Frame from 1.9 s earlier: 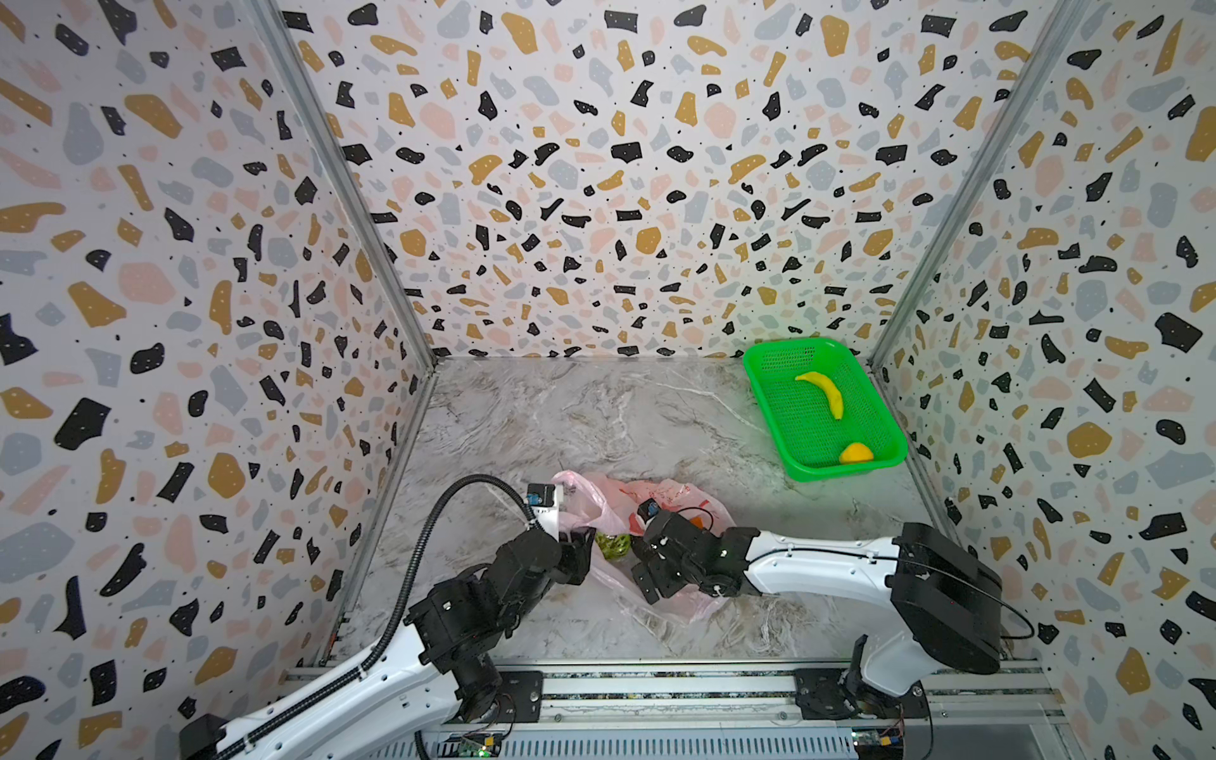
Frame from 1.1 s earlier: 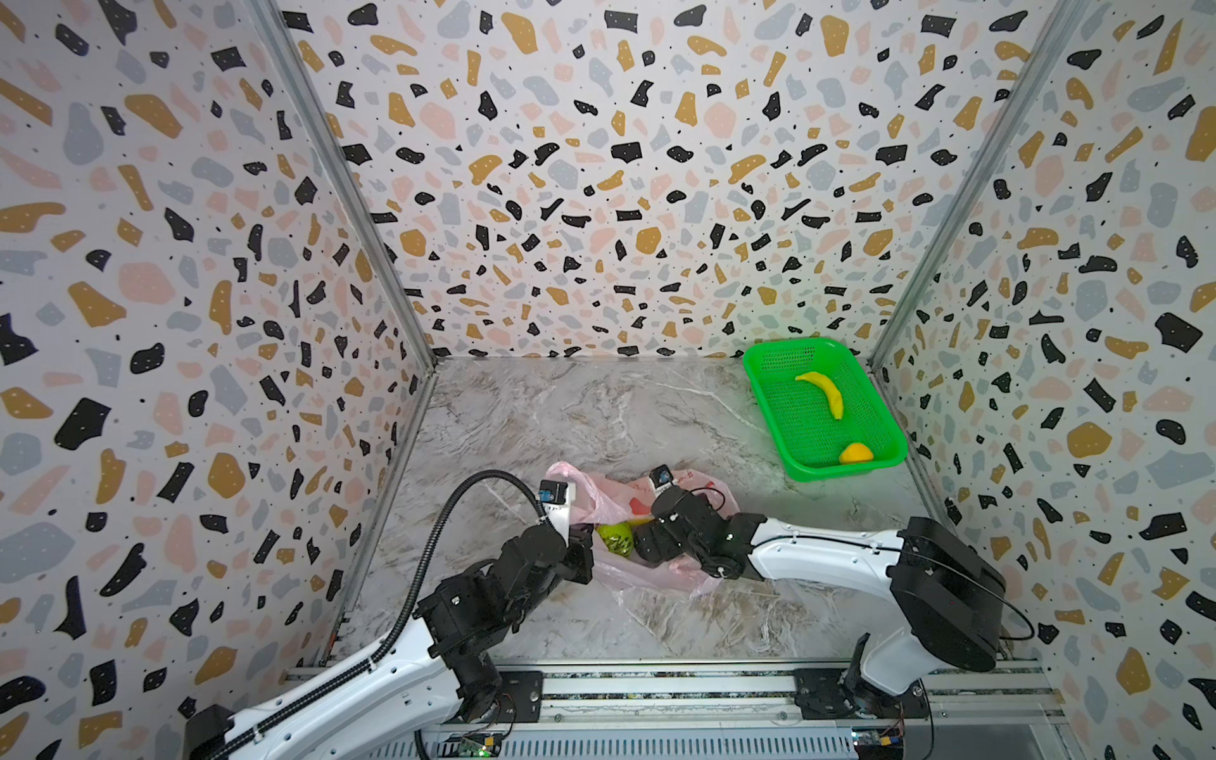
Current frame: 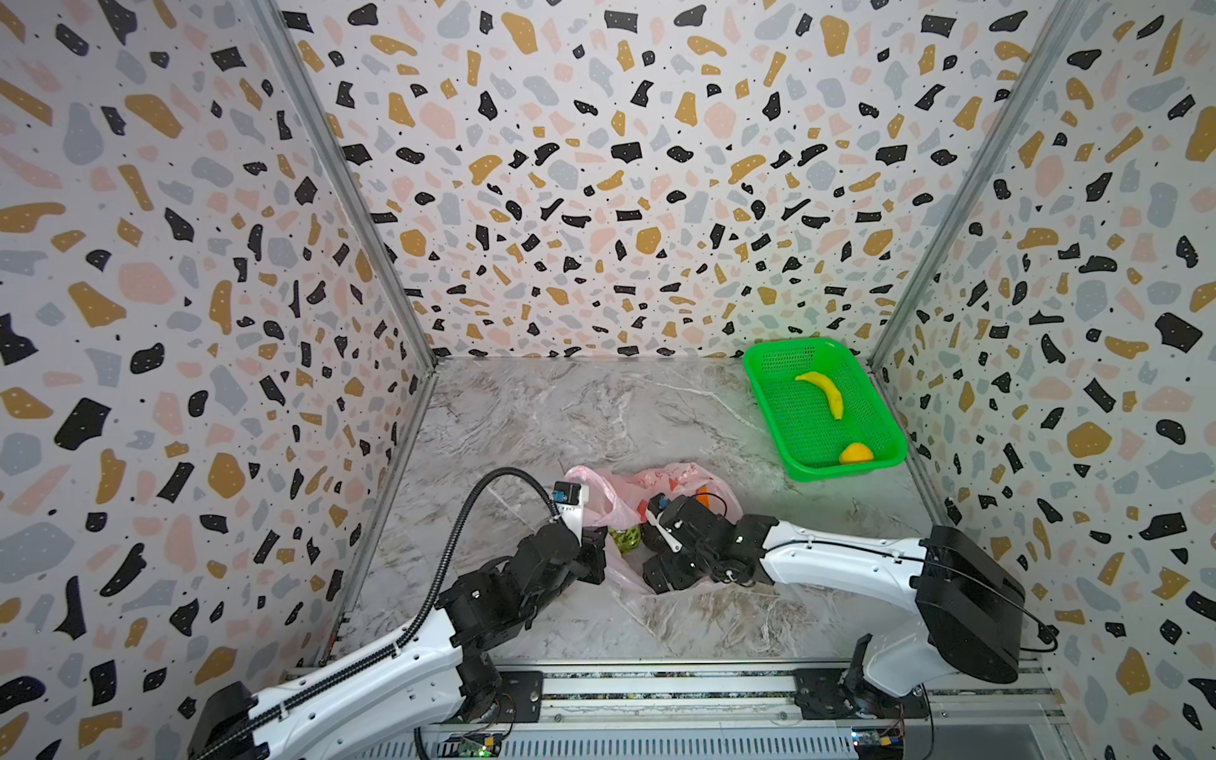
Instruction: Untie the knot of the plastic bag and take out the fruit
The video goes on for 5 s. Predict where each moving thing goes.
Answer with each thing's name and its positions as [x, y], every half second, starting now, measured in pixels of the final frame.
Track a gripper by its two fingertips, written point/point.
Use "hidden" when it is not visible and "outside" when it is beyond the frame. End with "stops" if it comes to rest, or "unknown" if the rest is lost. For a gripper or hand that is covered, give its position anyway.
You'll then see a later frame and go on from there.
bumpy green fruit: [627, 538] [621, 541] [610, 541] [614, 540] [610, 543] [610, 553] [611, 561] [611, 563] [609, 560] [608, 557] [608, 549]
robot's left gripper: [605, 528]/[605, 528] [599, 537]/[599, 537] [585, 529]/[586, 530] [561, 516]/[601, 521] [581, 514]/[581, 514] [590, 529]/[591, 529] [593, 557]/[594, 557] [595, 558]/[595, 558] [595, 551]/[596, 551] [593, 539]/[594, 539] [589, 518]/[589, 518]
robot's right gripper: [646, 578]/[685, 551] [643, 573]/[683, 548] [608, 529]/[648, 506] [607, 559]/[645, 532] [618, 566]/[657, 539] [620, 583]/[656, 550] [625, 590]/[661, 558] [628, 568]/[668, 542] [628, 563]/[654, 546] [629, 552]/[651, 536] [637, 548]/[658, 531]

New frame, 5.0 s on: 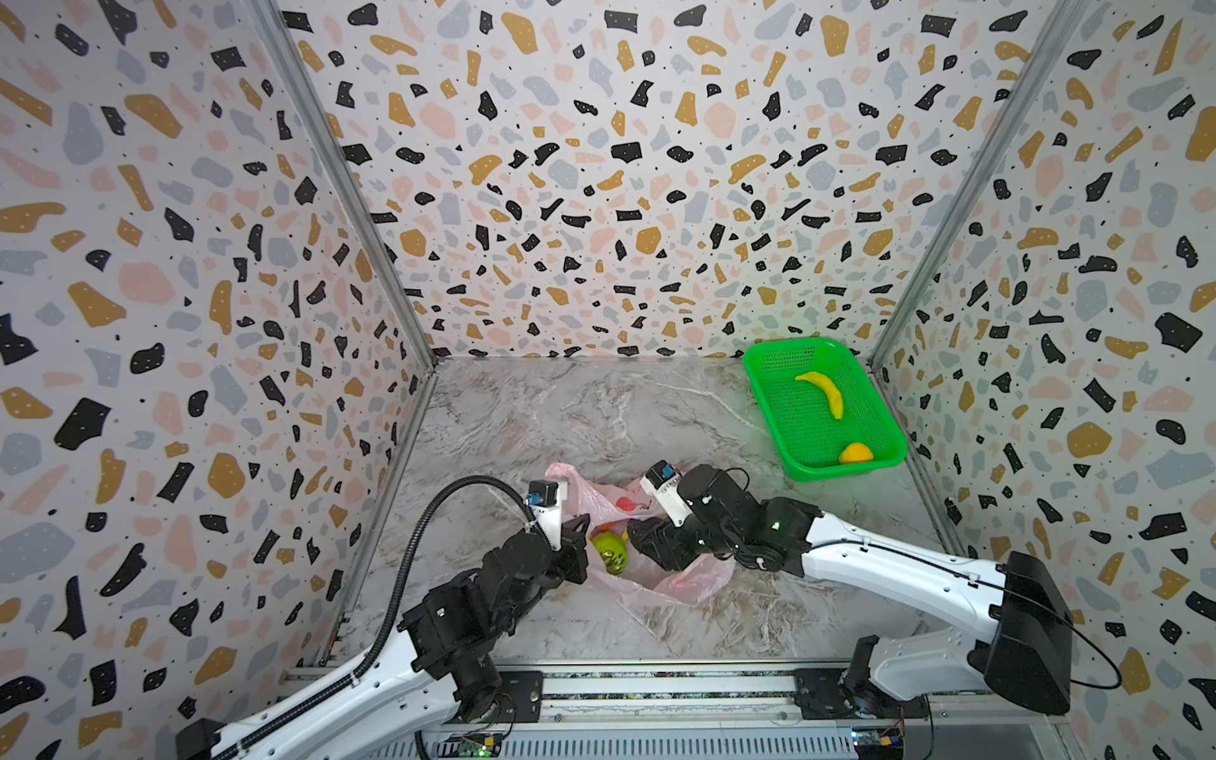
dark avocado: [646, 538] [656, 533] [697, 485] [761, 451] [811, 424] hidden [775, 391] [785, 396] stops
robot's left gripper: [589, 518]/[589, 518] [588, 509]/[588, 509] [591, 511]/[591, 511] [589, 524]/[589, 524] [582, 526]/[582, 526] [580, 526]/[580, 527] [579, 518]/[580, 518] [580, 529]/[581, 529] [584, 539]/[585, 539] [573, 537]/[574, 537] [568, 534]/[568, 534]
robot's right gripper: [637, 548]/[658, 531] [652, 547]/[672, 528] [681, 476]/[703, 463] [790, 403]/[817, 406] [797, 411]/[834, 419] [725, 395]/[760, 389] [657, 490]/[680, 467] [630, 571]/[652, 542] [619, 577]/[646, 548] [600, 574]/[631, 543] [590, 577]/[617, 548]

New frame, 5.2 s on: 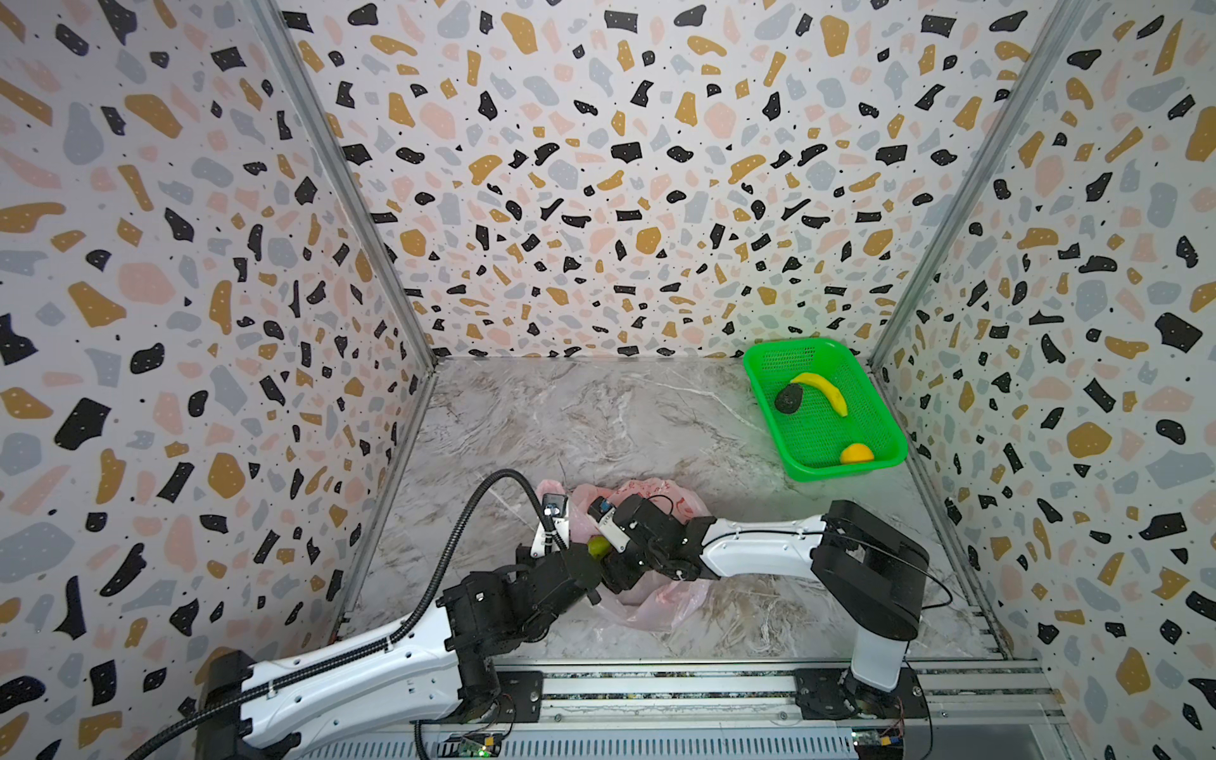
pink plastic bag: [638, 551] [642, 545] [650, 552] [660, 554] [666, 550] [667, 544] [673, 541] [675, 538] [675, 540] [668, 546] [661, 553]
bumpy green fruit: [602, 549] [606, 547] [625, 539] [640, 521] [644, 496] [645, 477] [665, 441] [705, 381] [780, 402] hidden hidden
robot's left gripper: [568, 534]/[569, 535] [569, 533]/[569, 533] [569, 531]/[570, 531] [570, 528]/[571, 528] [579, 513]/[580, 513] [583, 509]/[584, 509] [587, 509]/[587, 509] [582, 506]/[582, 506] [579, 503]/[579, 503] [590, 513]/[591, 513] [584, 527]/[585, 527]
robot's right gripper: [591, 575]/[612, 552] [599, 568]/[620, 544] [618, 565]/[640, 540] [626, 561]/[647, 534] [636, 510]/[660, 489] [622, 484]/[645, 464] [639, 470]/[659, 447] [686, 388]/[712, 376] [779, 403]/[809, 408] [805, 424]/[838, 433] [751, 400]/[790, 402]

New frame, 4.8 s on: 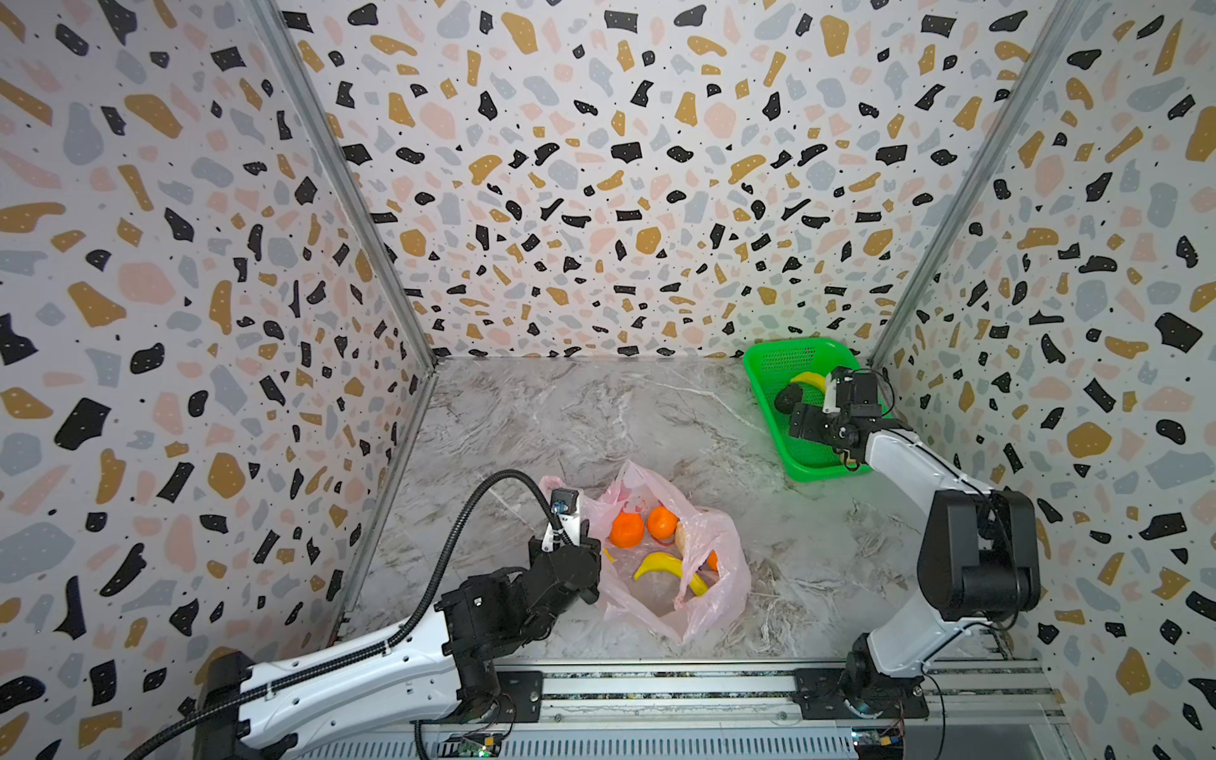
pink plastic bag: [661, 553] [661, 553] [661, 553] [663, 557] [665, 555] [668, 529] [671, 517] [677, 525] [683, 534] stops
yellow banana: [669, 570] [669, 570] [669, 570] [670, 572] [672, 567] [677, 536] [682, 519] stops
large orange: [627, 530] [627, 530] [627, 530] [629, 530] [633, 525] [645, 500] [652, 487] [654, 493] [655, 499] [657, 499] [667, 494]
robot's left gripper: [587, 524]/[588, 524] [584, 528]/[585, 528] [585, 528]/[585, 528] [585, 528]/[586, 528] [592, 532]/[593, 532] [610, 526]/[611, 526] [619, 525]/[619, 525] stops
robot's right gripper: [789, 418]/[829, 428] [683, 440]/[713, 424] [625, 554]/[653, 528] [632, 589]/[668, 561] [649, 576]/[691, 553] [655, 508]/[695, 491] [650, 547]/[689, 524] [684, 610]/[722, 584] [667, 546]/[707, 528] [657, 544]/[693, 529] [670, 536]/[685, 530]

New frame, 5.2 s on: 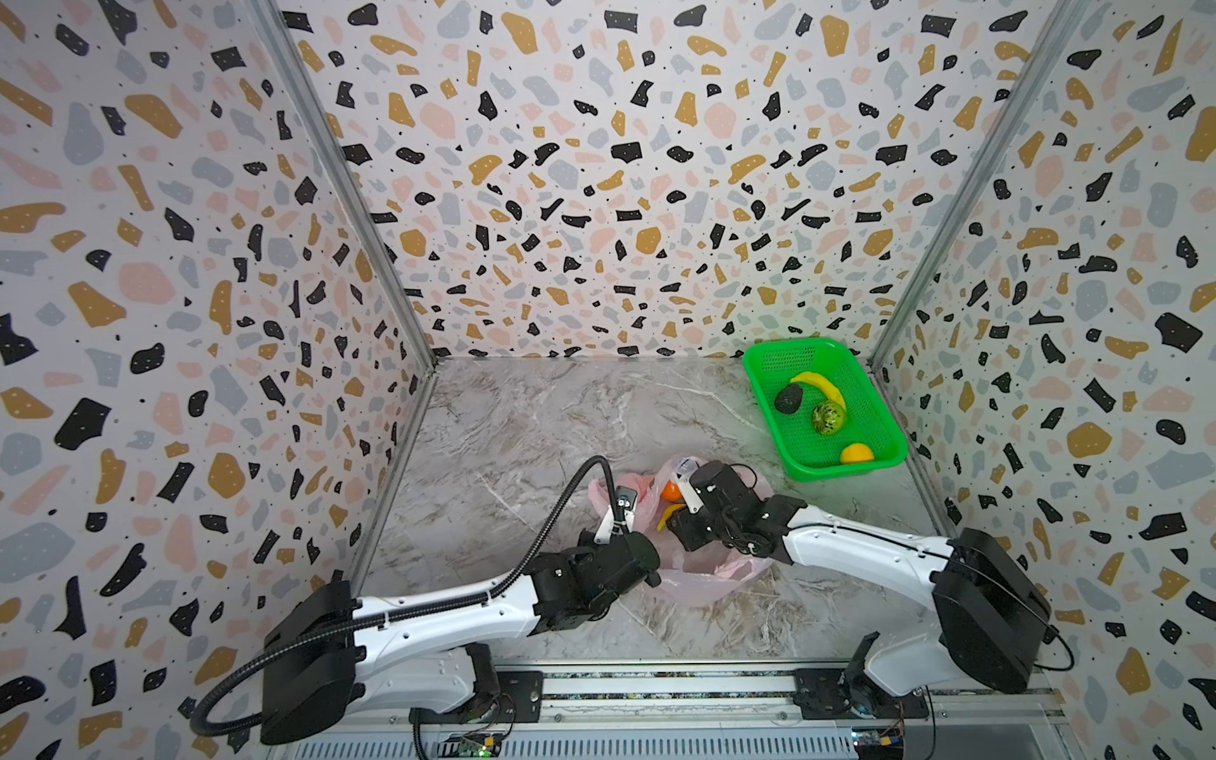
pink plastic bag: [684, 532] [684, 530] [685, 533] [691, 537] [695, 542] [695, 548] [692, 551] [687, 561] [685, 576] stops
yellow banana: [688, 522] [695, 526] [699, 529] [690, 522] [693, 524] [693, 529] [689, 534] [685, 541] [682, 549] stops
large orange: [671, 492] [679, 493] [681, 492] [683, 502] [684, 505] [679, 508] [673, 510] [667, 514] [661, 522] stops
robot's left gripper: [622, 529]/[623, 529] [621, 524]/[621, 524] [617, 517]/[617, 517] [563, 501]/[618, 510] [629, 480]/[671, 522] [651, 501]/[666, 521] [646, 486]/[647, 487] [650, 507]/[650, 507] [644, 506]/[645, 506] [648, 516]/[649, 516] [646, 516]/[646, 517]
robot's right gripper: [666, 525]/[680, 518] [672, 528]/[684, 520] [664, 516]/[698, 499] [680, 549]/[715, 530] [679, 555]/[716, 533] [687, 563]/[722, 540] [689, 588]/[724, 560] [648, 574]/[681, 542] [657, 616]/[688, 576] [670, 571]/[709, 547] [681, 573]/[709, 556]

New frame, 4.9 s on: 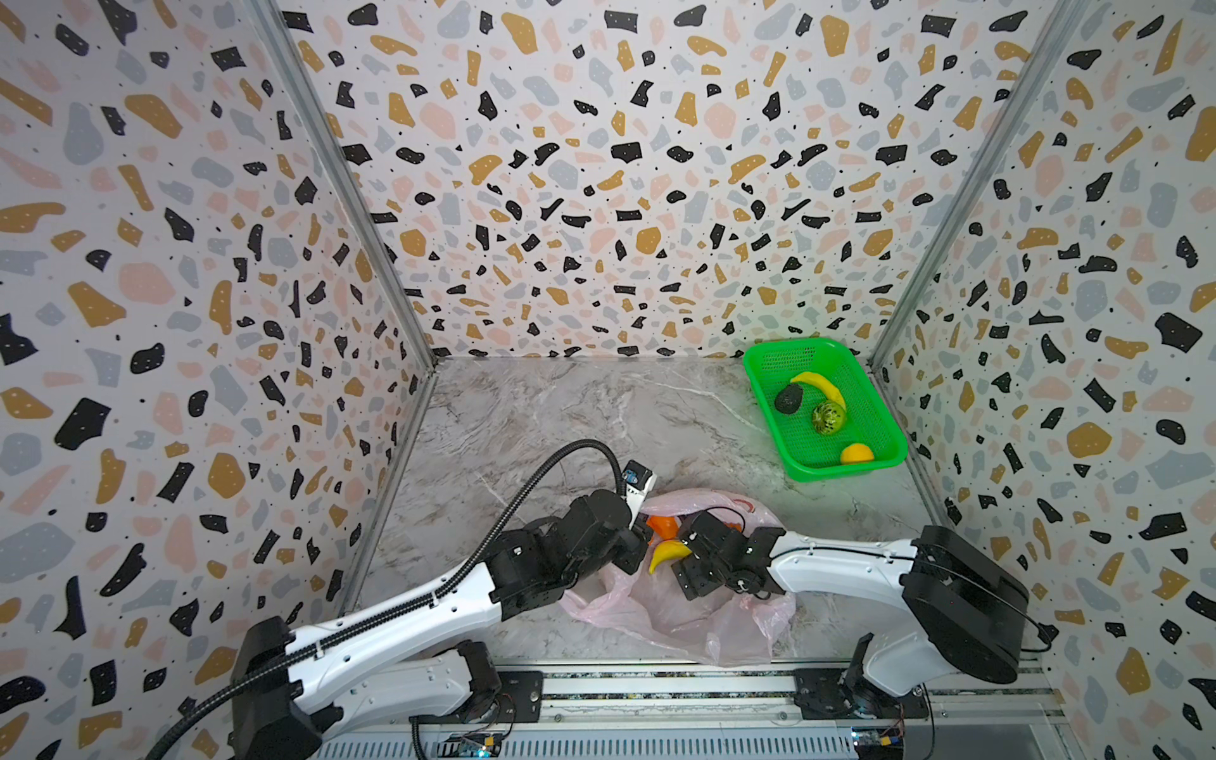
pink plastic bag: [686, 578] [688, 574] [692, 568] [693, 566] [696, 560] [689, 534] [694, 534] [699, 521] stops
yellow banana: [676, 553] [671, 549] [671, 541] [682, 530] [684, 513] [687, 473] [693, 465] [708, 429] [717, 418] [722, 428] [727, 438]
large orange: [661, 526] [656, 526] [652, 524] [650, 524] [645, 524] [642, 507] [641, 521] stops
small orange: hidden hidden hidden [671, 528] [667, 524] [667, 501] [677, 511] stops
beige round fruit: hidden hidden hidden hidden hidden [674, 519] [707, 532] stops
small orange: [732, 528] [728, 528] hidden hidden hidden [695, 500] hidden [712, 500] [710, 499] stops
robot's left gripper: [647, 517]/[647, 517] [642, 513]/[643, 513] [637, 504]/[637, 504] [633, 498]/[634, 498] [630, 485]/[631, 485] [626, 455]/[626, 455] [621, 456]/[622, 457] [627, 459]/[628, 459] [624, 460]/[624, 460] [609, 449]/[610, 449] [603, 449]/[604, 449]
robot's right gripper: [679, 575]/[715, 554] [688, 570]/[698, 563] [690, 562]/[700, 554] [694, 546]/[704, 536] [695, 531]/[705, 521] [694, 489]/[704, 481] [700, 481]/[710, 472] [688, 448]/[697, 441] [722, 405]/[733, 399] [741, 441]/[751, 436] [762, 420]/[771, 417]

